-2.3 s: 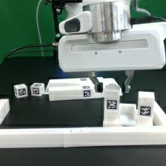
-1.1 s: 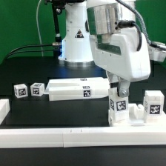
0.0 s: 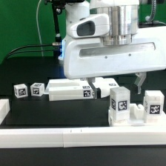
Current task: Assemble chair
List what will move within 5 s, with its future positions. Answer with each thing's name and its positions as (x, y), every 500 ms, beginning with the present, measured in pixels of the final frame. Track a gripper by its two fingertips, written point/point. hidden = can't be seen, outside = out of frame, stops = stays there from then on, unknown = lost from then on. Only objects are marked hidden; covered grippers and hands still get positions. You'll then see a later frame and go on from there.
white chair leg: (120, 105) (117, 105) (120, 106) (121, 106) (121, 107) (121, 108) stops
gripper: (101, 97)/(132, 93) (109, 96)/(124, 95) (118, 93)/(128, 96) (117, 94)/(128, 97) (103, 98)/(136, 99) (105, 99)/(133, 98) (114, 98)/(128, 100) (122, 98)/(128, 102) (113, 96)/(137, 101) (108, 99)/(142, 99) (111, 100)/(137, 98)

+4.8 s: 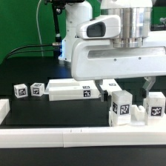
gripper: (108, 100)/(140, 98) (117, 99)/(131, 100) (117, 98)/(127, 102) (115, 97)/(126, 103) (105, 96)/(135, 101) (102, 99)/(136, 99) (107, 99)/(129, 99) (114, 99)/(127, 101) (118, 98)/(127, 102) (121, 98)/(123, 102) (118, 96)/(129, 107)

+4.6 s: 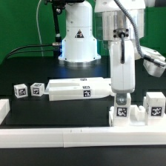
gripper: (122, 97)/(122, 102) (116, 96)/(134, 106) (109, 98)/(138, 104) (114, 100)/(131, 103) (119, 100)/(127, 104) (122, 99)/(121, 105) (121, 92)/(124, 101) (122, 87)/(130, 98) (119, 84)/(141, 90) (115, 85)/(143, 89) (103, 85)/(135, 84)

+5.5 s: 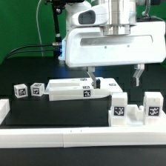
white chair leg: (119, 110) (117, 110) (116, 110) (115, 110) (115, 110) (115, 110) (116, 110) (120, 110) (114, 94) (109, 83) (109, 85)
white chair leg: (153, 110) (151, 110) (149, 110) (149, 110) (149, 110) (149, 110) (149, 110) (154, 110) (148, 93) (143, 81) (143, 81)
white chair seat with threaded pegs: (133, 120) (131, 120) (129, 121) (129, 121) (129, 121) (129, 121) (129, 121) (134, 121) (128, 104) (124, 90) (123, 83)
gripper: (101, 88)/(131, 86) (91, 91)/(123, 93) (90, 88)/(121, 89) (91, 99)/(120, 99) (96, 112)/(126, 112) (95, 123)/(125, 123) (104, 124)/(116, 124) (110, 124)/(111, 124) (99, 110)/(100, 110) (105, 99)/(107, 99) (100, 81)/(102, 81)

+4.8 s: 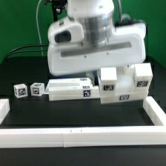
white chair leg: (108, 82) (110, 88) (112, 97) (114, 107) (114, 114) (114, 119) (114, 119) (111, 118) (108, 117) stops
white chair leg: (142, 78) (143, 85) (145, 93) (146, 101) (145, 109) (145, 116) (145, 118) (142, 119) (139, 120) stops
white chair seat with threaded pegs: (123, 84) (124, 82) (125, 87) (125, 91) (125, 97) (126, 101) (127, 101) (126, 100) stops
gripper: (98, 83)/(100, 83) (101, 82)/(102, 82) (98, 86)/(99, 86) (103, 93)/(105, 93) (103, 96)/(104, 95) (104, 99)/(106, 99) (100, 101)/(110, 101) (92, 101)/(119, 100) (75, 89)/(106, 86) (69, 93)/(102, 91) (62, 87)/(92, 87)

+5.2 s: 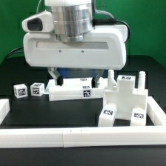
white chair backrest: (84, 88) (84, 88) (84, 88) (84, 88) (84, 88) (84, 88) (84, 88) (84, 86) (86, 69) (84, 62) (90, 54)
gripper: (62, 85)/(92, 87) (67, 80)/(90, 85) (66, 76)/(78, 85) (69, 78)/(75, 87) (69, 80)/(73, 89) (73, 85)/(77, 95) (77, 90)/(81, 98) (78, 91)/(80, 96) (81, 70)/(85, 73) (81, 65)/(86, 68) (88, 60)/(95, 63)

